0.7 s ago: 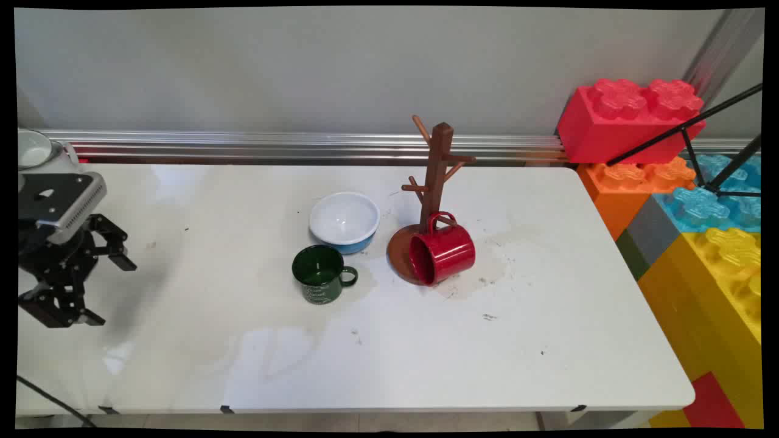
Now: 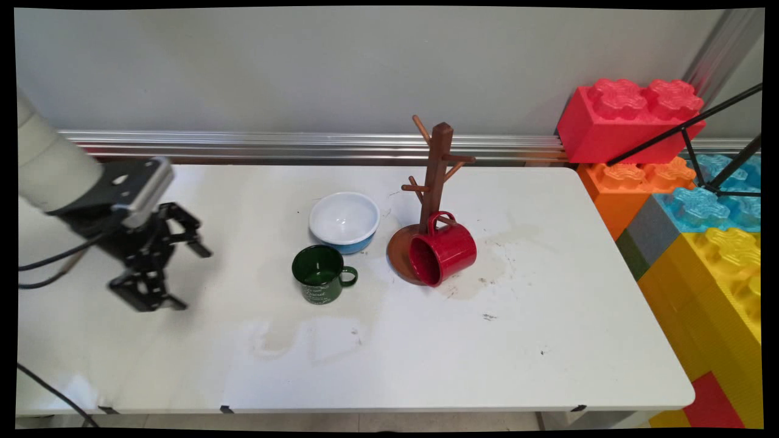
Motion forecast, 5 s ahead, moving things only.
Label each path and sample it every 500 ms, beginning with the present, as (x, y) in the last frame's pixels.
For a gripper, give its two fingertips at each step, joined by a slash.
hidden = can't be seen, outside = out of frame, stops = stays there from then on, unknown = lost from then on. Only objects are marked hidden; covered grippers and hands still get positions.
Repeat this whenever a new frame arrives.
dark green mug: (321, 274) (321, 274) (321, 274) (321, 274) (321, 274) (327, 278) (336, 281) (351, 273) (378, 263) (406, 251) (428, 238)
black robot gripper: (211, 255)/(185, 308) (265, 247)/(247, 299) (298, 252)/(287, 302) (312, 263)/(308, 314) (322, 269)/(323, 320) (328, 270)/(331, 311) (335, 268)/(340, 303) (348, 260)/(359, 294) (371, 252)/(387, 283) (397, 242)/(419, 269) (420, 228)/(445, 252)

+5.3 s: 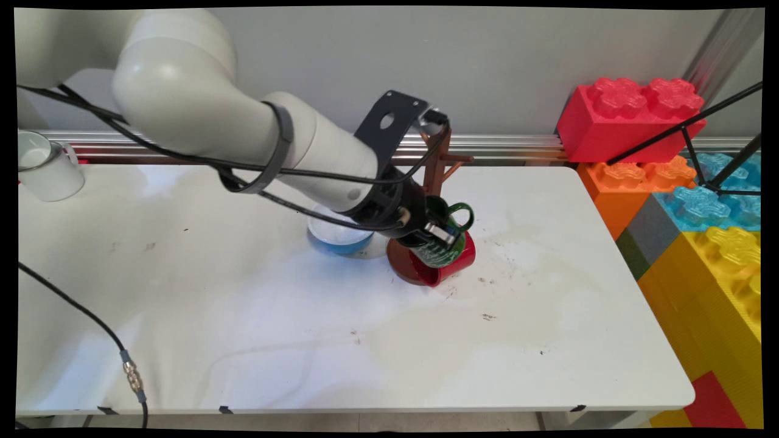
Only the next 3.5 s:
dark green mug: (437, 232) (459, 218) (462, 207) (458, 199) (454, 195) (450, 190) (446, 183) (438, 179)
black robot gripper: (430, 220)/(455, 245) (456, 201)/(485, 221) (463, 189)/(493, 206) (461, 181)/(492, 195) (458, 177)/(489, 190) (456, 172)/(487, 184) (452, 167)/(483, 179) (442, 163)/(473, 175)

